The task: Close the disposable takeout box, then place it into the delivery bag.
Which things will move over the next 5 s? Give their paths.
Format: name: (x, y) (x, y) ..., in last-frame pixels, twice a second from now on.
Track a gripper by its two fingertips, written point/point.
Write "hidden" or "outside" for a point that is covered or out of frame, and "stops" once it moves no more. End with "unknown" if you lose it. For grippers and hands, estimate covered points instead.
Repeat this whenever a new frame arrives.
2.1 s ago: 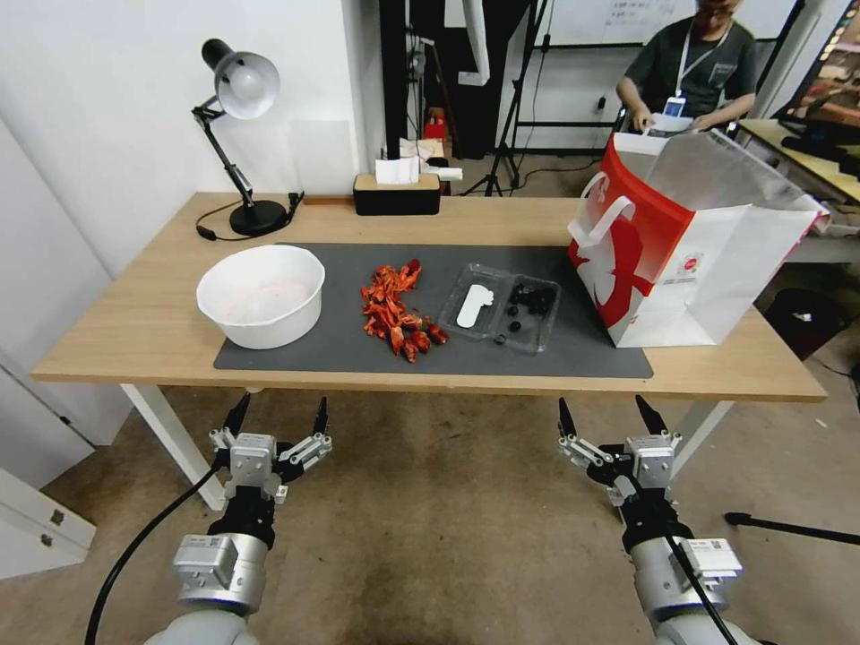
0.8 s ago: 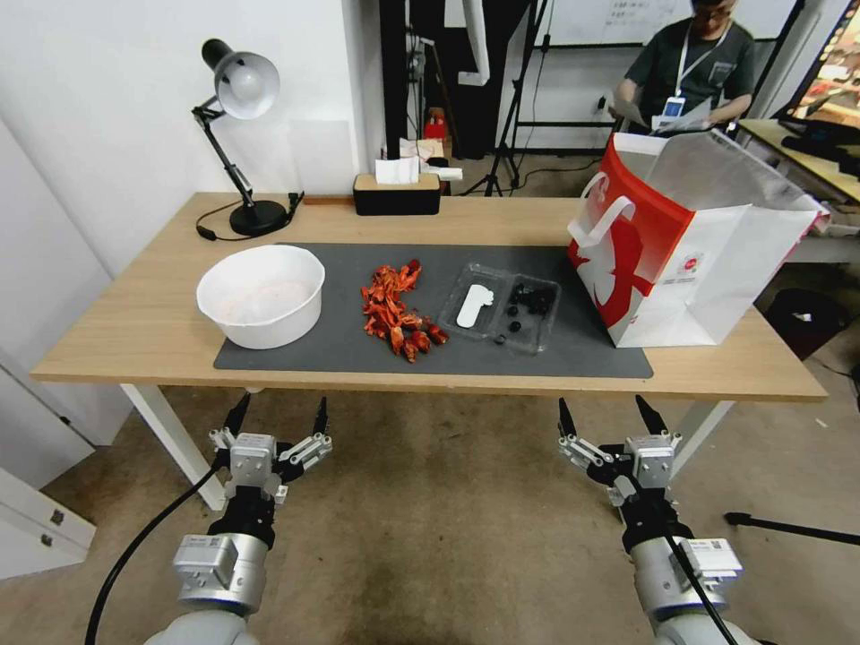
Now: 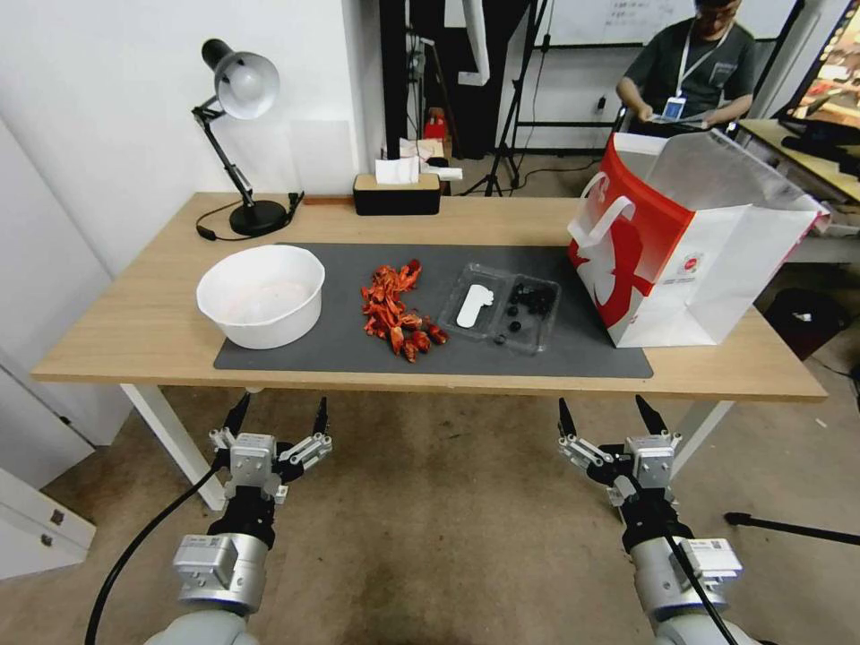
robot's left gripper: (251, 394)/(324, 399) (248, 362)/(318, 358) (247, 362)/(314, 355) (250, 368)/(316, 363) (245, 370)/(312, 365) stops
robot's right gripper: (637, 394)/(564, 397) (627, 366)/(564, 378) (638, 360)/(575, 368) (622, 358)/(562, 359) (615, 335)/(557, 326) (586, 335)/(530, 329) (585, 329)/(529, 325) (581, 338)/(526, 334) (587, 339)/(531, 337) (595, 341)/(539, 338) (603, 338)/(547, 335)

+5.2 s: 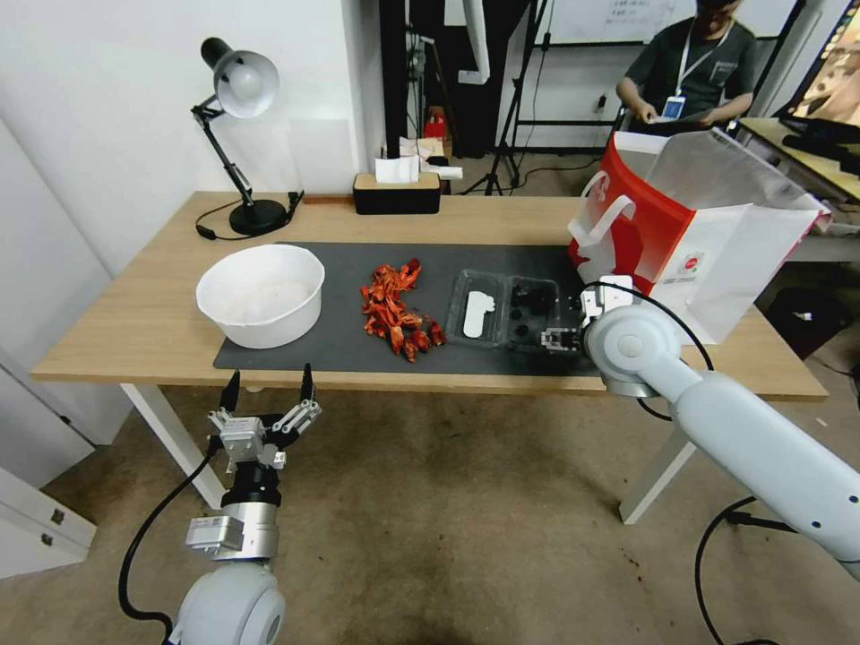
robot's left gripper: (240, 371)/(307, 365) (239, 371)/(306, 364) (237, 369)/(305, 363) (236, 369)/(304, 363) (236, 369)/(303, 363) (232, 370)/(300, 363) (227, 365)/(295, 358) (237, 368)/(303, 363) (247, 384)/(312, 383) (255, 395)/(319, 394) (271, 392)/(334, 393)
robot's right gripper: (607, 337)/(550, 335) (614, 334)/(557, 332) (617, 334)/(560, 332) (615, 335)/(558, 332) (610, 332)/(554, 329) (605, 314)/(548, 312) (618, 260)/(556, 266) (684, 376)/(617, 374) (659, 401)/(600, 399) (649, 403)/(591, 402) (646, 402)/(588, 401)

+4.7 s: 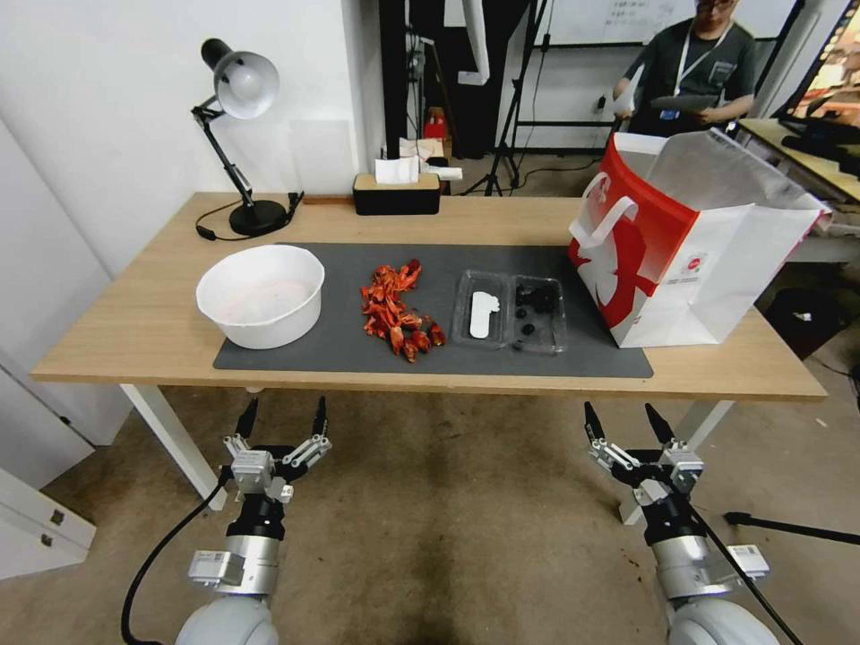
clear plastic takeout box: (509, 312) (509, 312) (509, 312) (509, 312) (509, 312) (509, 312) (509, 311) (509, 311) (513, 309) (520, 306) (527, 303)
robot's left gripper: (258, 397)/(322, 397) (296, 371)/(356, 369) (396, 347)/(428, 312) (458, 352)/(496, 320) (476, 343)/(514, 309) (477, 356)/(516, 323) (480, 357)/(519, 323) (487, 351)/(525, 316) (496, 336)/(532, 300) (501, 328)/(537, 293) (500, 320)/(536, 287)
robot's right gripper: (647, 402)/(590, 401) (645, 401)/(588, 400) (630, 392)/(574, 392) (640, 400)/(581, 399) (642, 399)/(583, 398) (642, 400)/(584, 399) (643, 400)/(585, 399) (644, 402)/(585, 400) stops

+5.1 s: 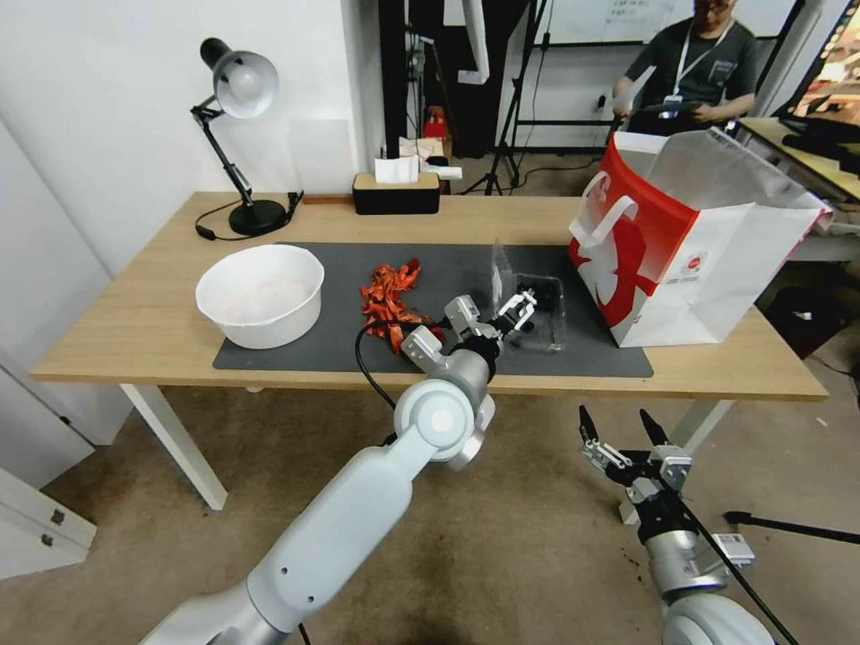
robot's left gripper: (498, 318)/(535, 285) (502, 310)/(539, 278) (512, 313)/(553, 286) (524, 308)/(556, 285) (543, 318)/(552, 314) (543, 322)/(543, 322) (535, 324)/(535, 324) stops
robot's right gripper: (641, 408)/(584, 405) (642, 409)/(584, 405) (642, 410)/(585, 406) (645, 412)/(587, 408) (647, 406)/(588, 403) (653, 384)/(594, 380) (671, 327)/(633, 298) (609, 303)/(583, 266) (578, 294)/(546, 261) (578, 312)/(538, 285) (574, 315)/(532, 288)

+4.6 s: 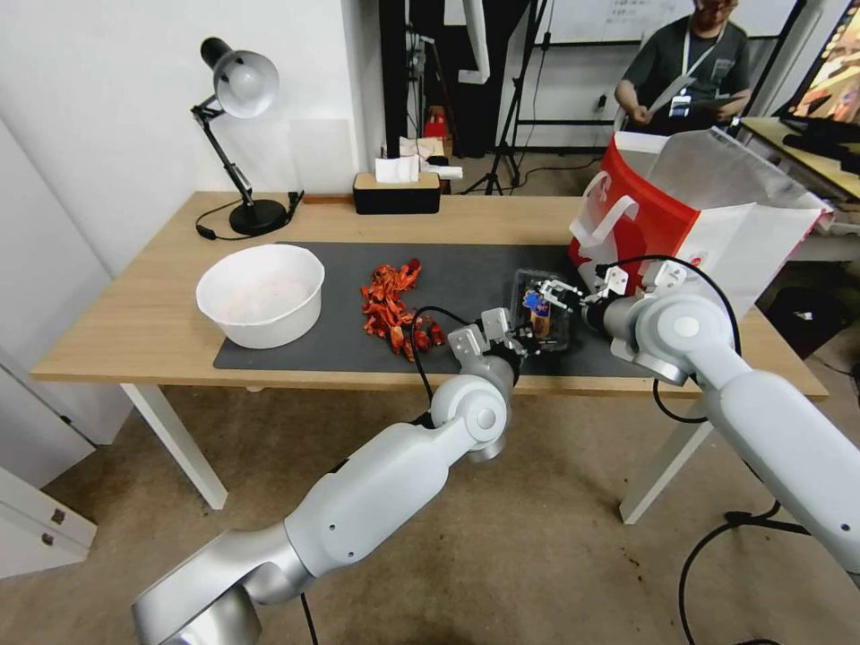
clear plastic takeout box: (540, 310) (539, 310) (538, 310) (537, 310) (537, 310) (536, 310) (538, 310) (539, 309) (534, 304) (529, 246) hidden
robot's left gripper: (532, 327)/(532, 327) (531, 327)/(531, 327) (531, 328)/(531, 328) (531, 329)/(531, 329) (533, 329)/(533, 329) (533, 329)/(533, 329) (531, 330)/(532, 329) (524, 329)/(524, 329) (470, 322)/(470, 322) (402, 354)/(410, 351) (318, 380)/(358, 376)
robot's right gripper: (579, 312)/(538, 285) (573, 318)/(531, 291) (563, 325)/(523, 297) (555, 323)/(517, 295) (555, 320)/(518, 292) (554, 318)/(519, 291) (550, 316)/(536, 304) (544, 309)/(544, 309) (540, 300)/(540, 299) (530, 264)/(530, 264) (614, 102)/(614, 102)

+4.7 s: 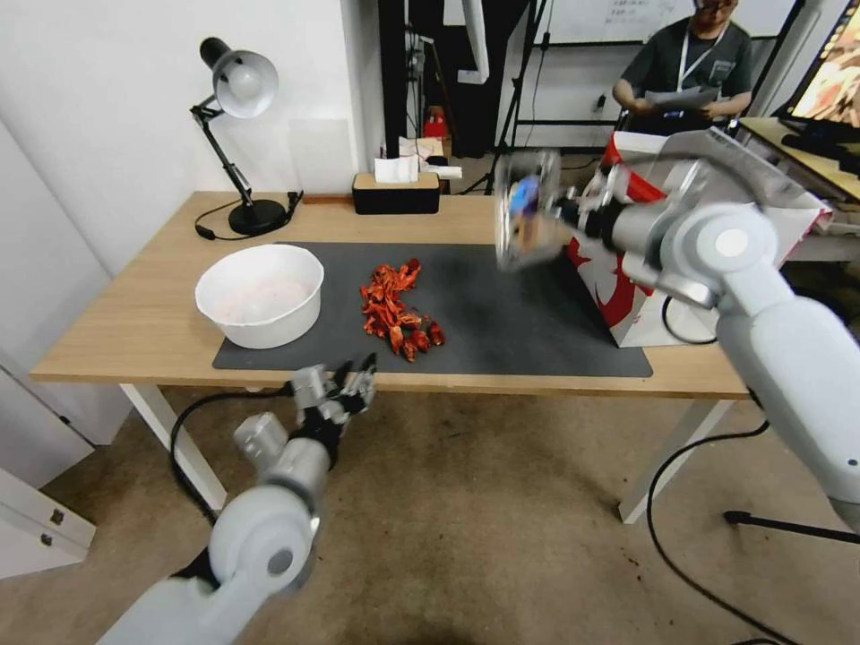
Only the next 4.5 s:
robot's left gripper: (355, 363)/(375, 356) (305, 389)/(357, 384) (308, 395)/(362, 391) (303, 392)/(357, 387) (294, 380)/(352, 381) (259, 382)/(319, 384) (255, 400)/(316, 402) (267, 403)/(326, 406) stops
robot's right gripper: (536, 202)/(536, 202) (698, 65)/(698, 65) (740, 128)/(730, 125) (741, 149)/(700, 134) (723, 148)/(660, 138) (678, 290)/(608, 299) (642, 390)/(584, 392) (630, 397)/(575, 398) stops

